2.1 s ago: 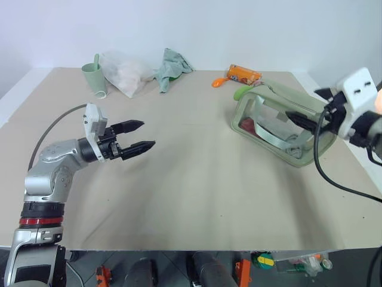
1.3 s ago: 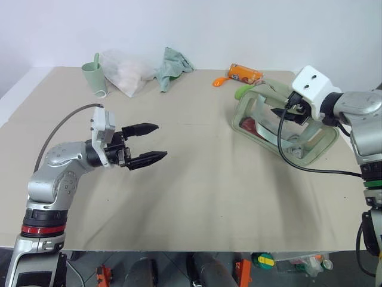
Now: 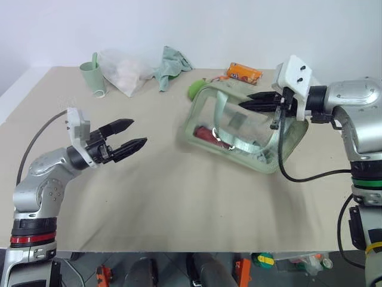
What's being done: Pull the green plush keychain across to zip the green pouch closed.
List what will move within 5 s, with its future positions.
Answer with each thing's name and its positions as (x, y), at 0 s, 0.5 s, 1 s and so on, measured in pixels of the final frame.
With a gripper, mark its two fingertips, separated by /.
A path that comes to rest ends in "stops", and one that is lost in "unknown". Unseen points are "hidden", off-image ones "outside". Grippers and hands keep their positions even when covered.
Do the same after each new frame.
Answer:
green zip pouch: (245, 126) (217, 143) (197, 146) (198, 151) (195, 151) stops
green plush keychain: (198, 90) (163, 125) (140, 140) (140, 151) (137, 152) (137, 152) (137, 152) (136, 152) (136, 152) (137, 152) (138, 139)
left gripper: (134, 121)/(147, 139) (108, 117)/(122, 134) (114, 118)/(127, 137) (123, 121)/(134, 141) (141, 120)/(148, 148) (142, 120)/(149, 146) (137, 121)/(145, 143) (115, 132)/(125, 142) (122, 145)/(131, 160) (132, 151)/(139, 159) (135, 140)/(139, 142)
right gripper: (247, 96)/(238, 105) (214, 119)/(209, 129) (189, 126)/(186, 140) (205, 116)/(203, 150) (267, 120)/(257, 145) (254, 129)/(246, 147) (247, 138)/(241, 147) (245, 142)/(239, 149) stops

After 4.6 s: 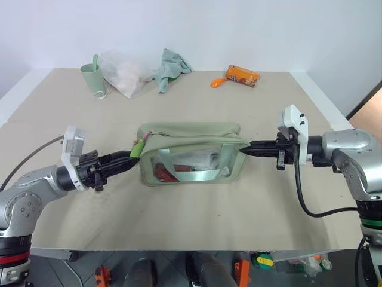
green plush keychain: (137, 152) (138, 132) (153, 114) (171, 122) (168, 123) (168, 123) (168, 123) (169, 123) (172, 124) stops
left gripper: (134, 152)/(140, 159) (135, 132)/(140, 135) (150, 115)/(155, 121) (159, 116)/(164, 129) (137, 125)/(141, 141) (138, 149)/(143, 160) (145, 152)/(150, 157) (146, 153)/(151, 155) (147, 154)/(152, 157) stops
right gripper: (245, 143)/(239, 150) (245, 142)/(239, 149) (244, 141)/(238, 148) (244, 142)/(238, 149) (244, 142)/(238, 149) (244, 142)/(238, 149) (245, 140)/(238, 149) (248, 113)/(240, 129) (232, 81)/(224, 104) (206, 95)/(204, 121) (180, 110)/(184, 138)

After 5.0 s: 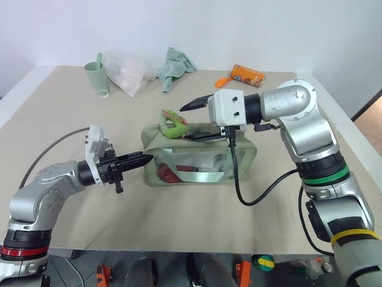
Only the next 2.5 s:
green plush keychain: (173, 124) (173, 125) (201, 115) (256, 122) (271, 151) (264, 149)
left gripper: (149, 154)/(153, 157) (149, 155)/(154, 157) (149, 155)/(154, 158) (153, 156)/(159, 159) stops
right gripper: (180, 110)/(184, 138) (170, 119)/(174, 138) (199, 115)/(200, 122) (255, 118)/(253, 123) (272, 138)/(268, 147) (266, 127)/(261, 144)

